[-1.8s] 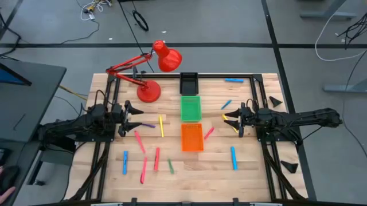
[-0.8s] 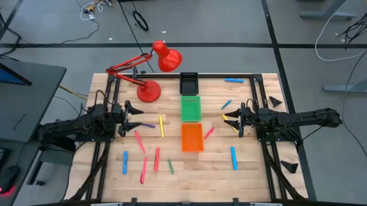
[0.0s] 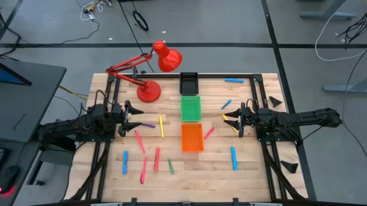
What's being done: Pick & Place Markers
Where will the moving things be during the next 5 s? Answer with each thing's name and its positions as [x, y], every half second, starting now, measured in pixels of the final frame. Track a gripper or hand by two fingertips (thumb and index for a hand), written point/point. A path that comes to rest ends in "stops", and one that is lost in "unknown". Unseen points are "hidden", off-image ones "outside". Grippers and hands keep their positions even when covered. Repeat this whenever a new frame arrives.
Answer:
robot's right gripper: [224, 120]/[224, 114] [224, 120]/[224, 114] [224, 120]/[224, 114] [224, 118]/[225, 112] [226, 114]/[228, 109] [231, 103]/[233, 100] [236, 98]/[240, 96] [239, 99]/[243, 97] [241, 106]/[246, 103] [243, 113]/[248, 109] [241, 117]/[246, 112]

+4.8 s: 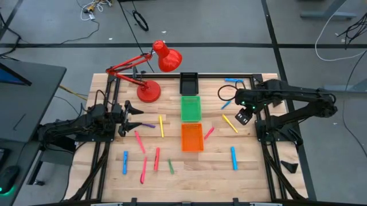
robot's right gripper: [243, 116]/[247, 111] [241, 117]/[245, 112] [240, 118]/[245, 113] [237, 121]/[241, 116] [233, 124]/[238, 120] [230, 127]/[234, 122] [230, 129]/[234, 124] [230, 129]/[233, 126] [231, 127]/[231, 127] [230, 126]/[231, 126] [238, 127]/[238, 127]

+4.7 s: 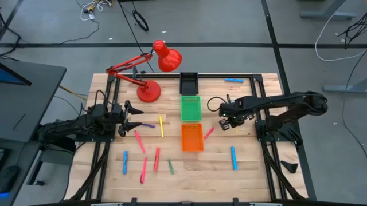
yellow pen: [233, 121] [230, 123] [227, 125] [220, 128] [209, 131] [201, 134] [195, 137] [191, 140] [189, 139] stops
robot's right gripper: [233, 125]/[233, 125] [239, 127]/[239, 127] [233, 128]/[233, 128] [219, 132]/[219, 132] [207, 135]/[208, 135] [199, 136]/[199, 136] [193, 142]/[194, 142] [189, 144]/[189, 144] [188, 141]/[189, 141] [184, 142]/[187, 142] [182, 141]/[188, 141]

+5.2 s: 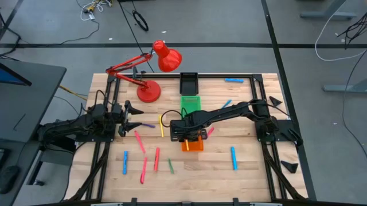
robot's right gripper: [182, 141]/[188, 141] [181, 138]/[186, 136] [180, 135]/[184, 132] [186, 135]/[191, 132] [194, 138]/[200, 136] [203, 144]/[209, 142] [213, 149]/[219, 148] [228, 151]/[234, 150] [234, 152]/[240, 151] [235, 152]/[242, 151] [232, 154]/[238, 154]

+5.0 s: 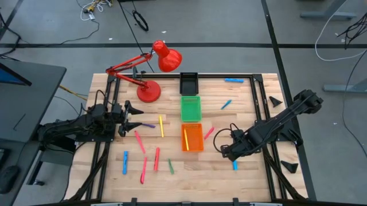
blue marker: [234, 158] [234, 158] [234, 158] [234, 158] [234, 158] [234, 158] [234, 156] [232, 152] [231, 148] [220, 128] [213, 110]
robot's right gripper: [232, 154]/[238, 154] [229, 157]/[235, 156] [232, 157]/[238, 157] [229, 160]/[235, 159] [231, 159]/[233, 159] [231, 159]/[233, 158] [232, 156]/[234, 156] [231, 153]/[234, 152] [228, 149]/[230, 148] [218, 128]/[221, 128] [211, 110]/[213, 110]

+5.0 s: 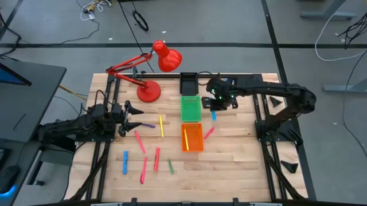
blue marker: [213, 110] [212, 94] [211, 79] [210, 76] [209, 73] [203, 76] [196, 79] [193, 83] [192, 83] stops
human hand: outside outside [243, 202]/[263, 199] [239, 195]/[257, 192] [235, 188]/[251, 186] [222, 187]/[239, 184] [210, 186]/[226, 183] [203, 187]/[220, 184] [202, 188]/[219, 184] [203, 188]/[220, 184] [207, 188]/[225, 183]
robot's right gripper: [211, 110]/[213, 110] [210, 94]/[212, 94] [210, 79]/[212, 80] [214, 76]/[216, 76] [207, 75]/[209, 75] [194, 76]/[196, 76] [191, 77]/[193, 77] [191, 84]/[193, 84] stops

